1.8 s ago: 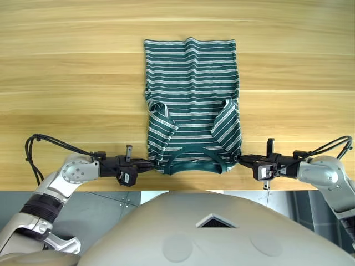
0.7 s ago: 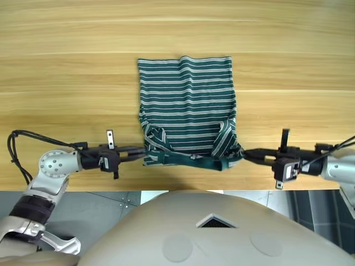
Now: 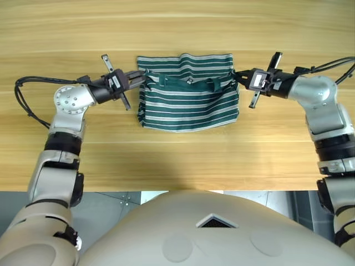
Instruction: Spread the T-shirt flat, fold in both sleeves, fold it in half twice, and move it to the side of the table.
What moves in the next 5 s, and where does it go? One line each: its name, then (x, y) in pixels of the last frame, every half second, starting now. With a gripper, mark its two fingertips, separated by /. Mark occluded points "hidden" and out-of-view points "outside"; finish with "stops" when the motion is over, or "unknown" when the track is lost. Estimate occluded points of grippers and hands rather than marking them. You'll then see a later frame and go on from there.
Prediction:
green striped T-shirt: (187, 93) (187, 82) (185, 78) (183, 75) (183, 78) (181, 94) (179, 110) (179, 110) (179, 115) (179, 139) (177, 133)
left gripper: (148, 73)/(149, 78) (143, 53)/(144, 55) (122, 40)/(139, 43) (100, 28)/(132, 30) (79, 18)/(118, 18) (85, 20)/(122, 24) (91, 22)/(126, 29) (96, 27)/(130, 35) (100, 31)/(133, 39) stops
right gripper: (232, 73)/(232, 76) (229, 47)/(227, 50) (239, 32)/(225, 37) (247, 27)/(223, 38) (241, 58)/(221, 87) (219, 70)/(204, 102) (198, 82)/(186, 117) (225, 81)/(209, 113) (240, 90)/(224, 119) (214, 135)/(210, 167) (208, 94)/(200, 129)

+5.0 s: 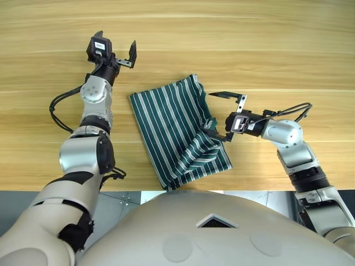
green striped T-shirt: (177, 133) (177, 133) (179, 130) (180, 128) (181, 128) (179, 132) (177, 132) (180, 135) (181, 136) (181, 128) (184, 117)
left gripper: (102, 30)/(135, 40) (121, 31)/(153, 49) (143, 44)/(159, 70) (161, 55)/(165, 87) (163, 54)/(166, 85) (166, 62)/(172, 94) (155, 53)/(161, 84) (135, 21)/(151, 57) (127, 14)/(150, 50) (125, 19)/(151, 53) (131, 31)/(155, 66)
right gripper: (208, 94)/(200, 129) (210, 108)/(204, 142) (210, 114)/(206, 147) (212, 121)/(209, 154) (216, 136)/(217, 167) (214, 123)/(211, 158) (199, 116)/(196, 150) (198, 117)/(194, 149) (189, 92)/(183, 126) (184, 66)/(173, 100) (192, 56)/(180, 89)

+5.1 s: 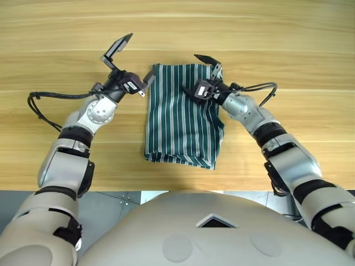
green striped T-shirt: (185, 115) (184, 115) (184, 116) (184, 116) (184, 116) (185, 117) (189, 124) (191, 131) (194, 119) (194, 104) (189, 89)
left gripper: (133, 33)/(155, 69) (142, 74)/(159, 115) (147, 106)/(153, 141) (152, 135)/(149, 162) (153, 146)/(150, 161) (155, 155)/(154, 158) (159, 156)/(159, 159) (155, 165)/(154, 167) (155, 125)/(155, 128) (161, 86)/(161, 89) (160, 70)/(161, 72)
right gripper: (194, 54)/(181, 87) (235, 17)/(207, 69) (220, 88)/(209, 126) (209, 146)/(211, 170) (211, 152)/(213, 162) (211, 157)/(212, 159) (219, 163)/(219, 166) (229, 163)/(229, 166) (237, 115)/(236, 118) (232, 88)/(231, 91) (223, 78)/(222, 80)

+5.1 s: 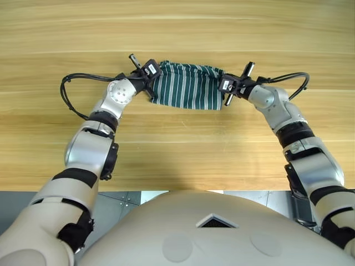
green striped T-shirt: (188, 86) (186, 76) (186, 74) (186, 74) (186, 74) (185, 75) (184, 75) (184, 74) (222, 75) (283, 78) (325, 94)
left gripper: (159, 68)/(161, 70) (137, 56)/(155, 58) (124, 18)/(138, 14) (160, 51)/(163, 53) (170, 66)/(171, 69) (179, 75)/(178, 78) (178, 79)/(178, 82) (164, 47)/(165, 50) (147, 28)/(148, 31) (133, 32)/(135, 35) (118, 44)/(120, 45)
right gripper: (221, 76)/(220, 79) (241, 51)/(229, 54) (254, 22)/(232, 28) (204, 24)/(191, 39) (183, 45)/(180, 51) (189, 56)/(187, 58) (205, 46)/(203, 48) (193, 45)/(191, 47) (220, 52)/(218, 54) (286, 59)/(284, 59) (339, 69)/(337, 68)

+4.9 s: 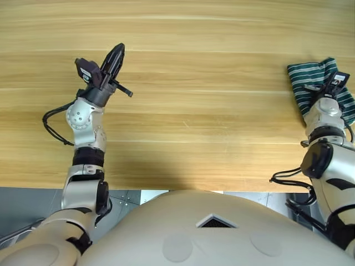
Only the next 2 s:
green striped T-shirt: (323, 94) (331, 96) (329, 95) (326, 97) (325, 98)
left gripper: (121, 43)/(124, 44) (105, 49)/(107, 49) (111, 60)/(113, 61) (113, 63)/(116, 64) (115, 66)/(118, 66)
right gripper: (336, 74)/(333, 74) (354, 47)/(352, 47) (247, 45)/(245, 45) (236, 56)/(233, 56) (227, 65)/(224, 65)

